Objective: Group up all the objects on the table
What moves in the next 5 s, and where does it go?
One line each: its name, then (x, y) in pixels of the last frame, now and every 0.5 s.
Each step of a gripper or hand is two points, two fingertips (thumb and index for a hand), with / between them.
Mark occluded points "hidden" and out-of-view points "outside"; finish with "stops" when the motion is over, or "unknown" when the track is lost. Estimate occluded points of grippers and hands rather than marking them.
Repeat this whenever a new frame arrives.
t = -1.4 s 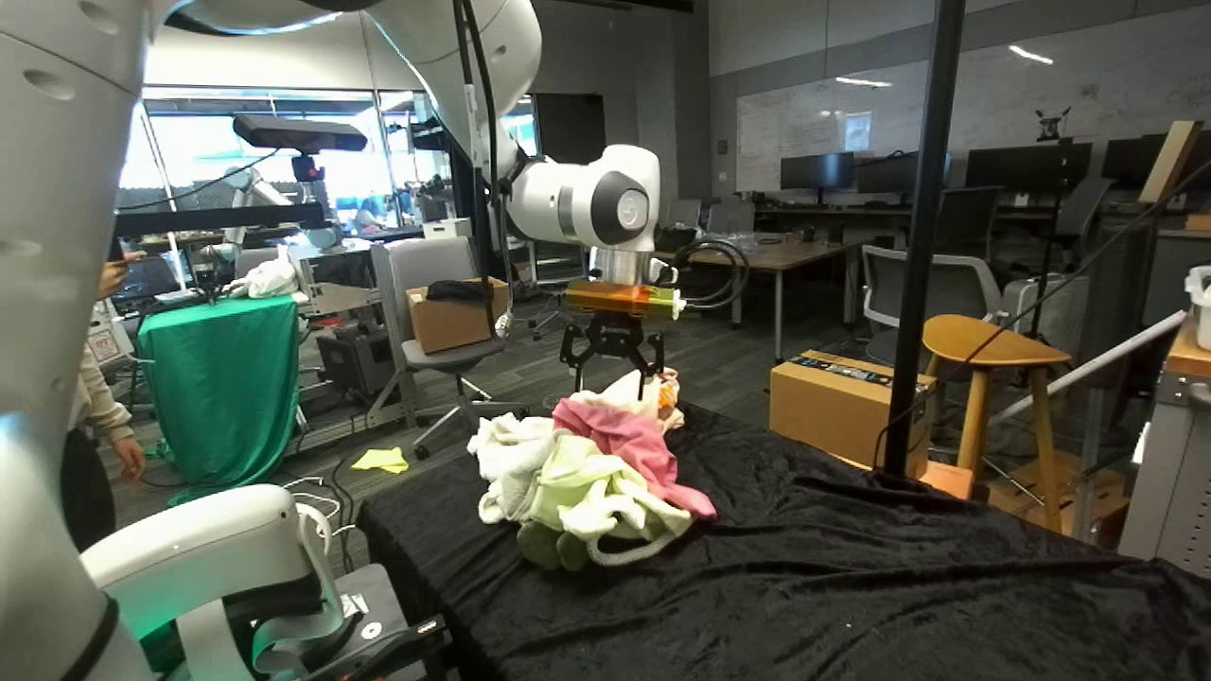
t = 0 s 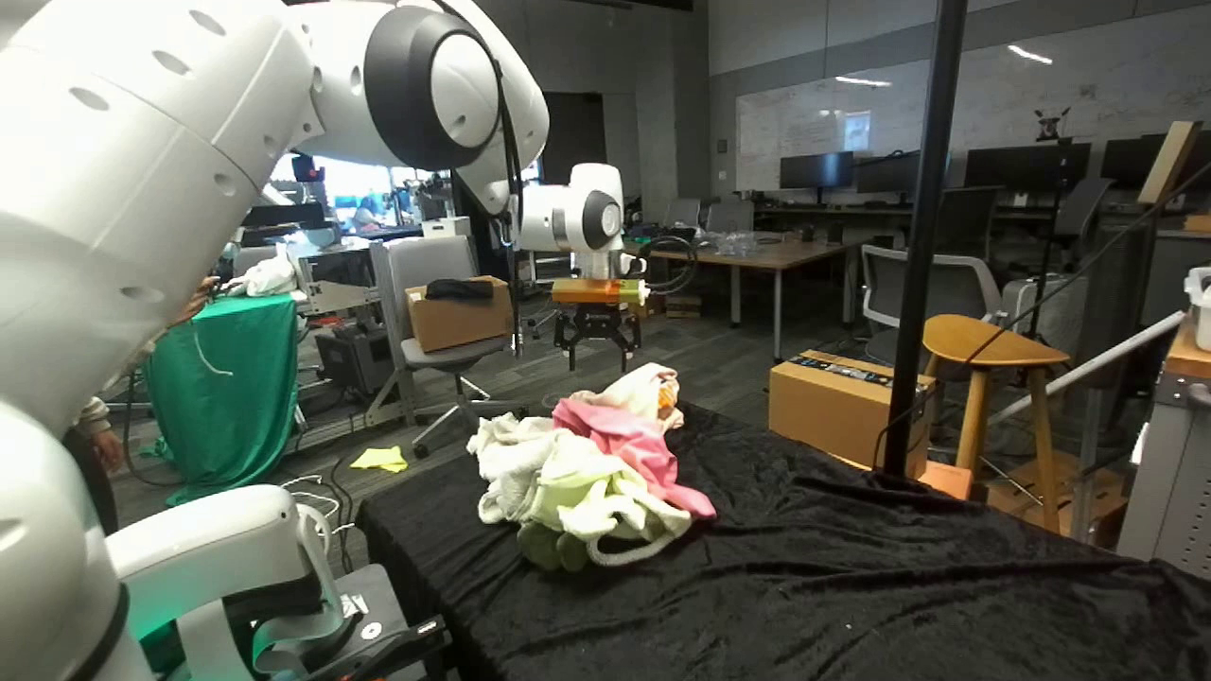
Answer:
peach cloth with orange print: (634, 403) (634, 404) (634, 404) (635, 405) (637, 406) (635, 399) (628, 381) (621, 363) (599, 338) (567, 356) (593, 410)
human hand on the right: (121, 460)/(115, 473) (118, 458)/(113, 471) (115, 457)/(110, 470) (117, 457)/(111, 470) (126, 459)/(119, 472) (134, 459)/(127, 473) (141, 457)/(135, 472) (148, 456)/(142, 471) stops
human hand on the left: (210, 278)/(212, 289) outside outside outside outside outside outside outside outside outside (43, 279)/(42, 295)
gripper: (624, 369)/(577, 368) (633, 388)/(589, 384) (641, 400)/(600, 395) (649, 411)/(608, 406) (653, 413)/(618, 410) (647, 414)/(635, 413) (638, 392)/(632, 392) (632, 331)/(625, 331) (612, 293)/(604, 292) (577, 318)/(568, 316) (611, 393)/(603, 391)

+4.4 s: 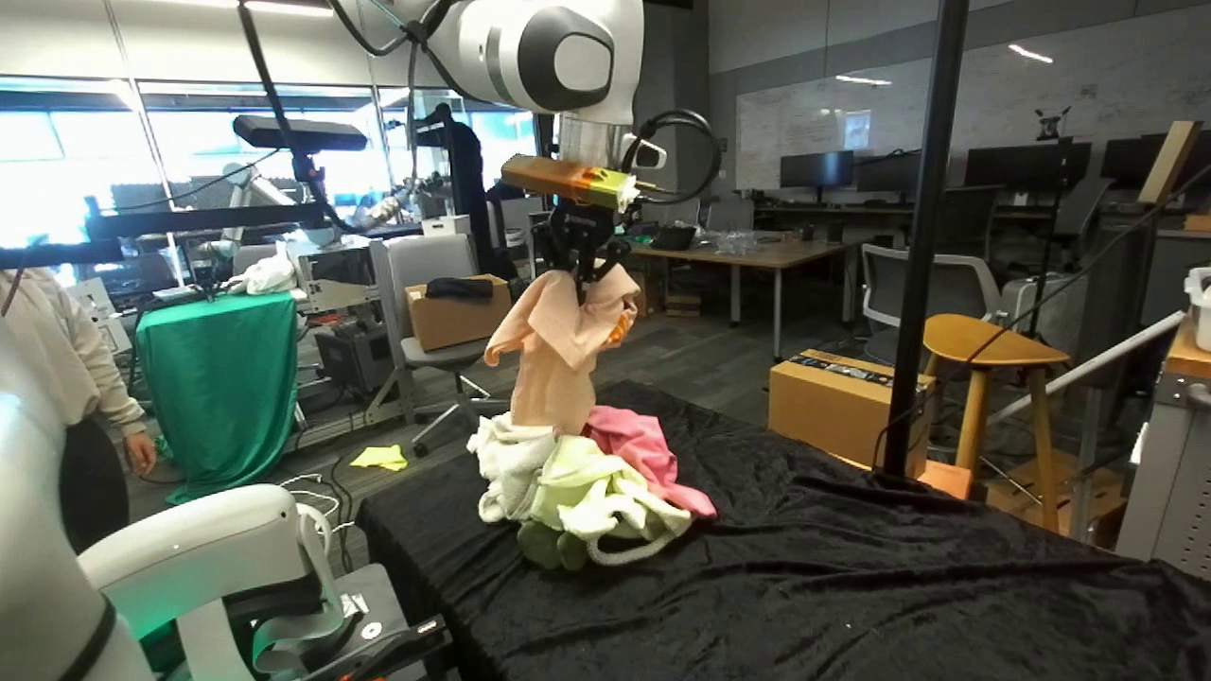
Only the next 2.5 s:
peach cloth with orange print: (562, 344) (589, 403) (604, 430) stops
gripper: (580, 304)/(572, 302) (602, 385)/(594, 382) (623, 427)/(617, 424) (620, 440)/(596, 427) (638, 371)/(586, 353) (600, 319)/(543, 304)

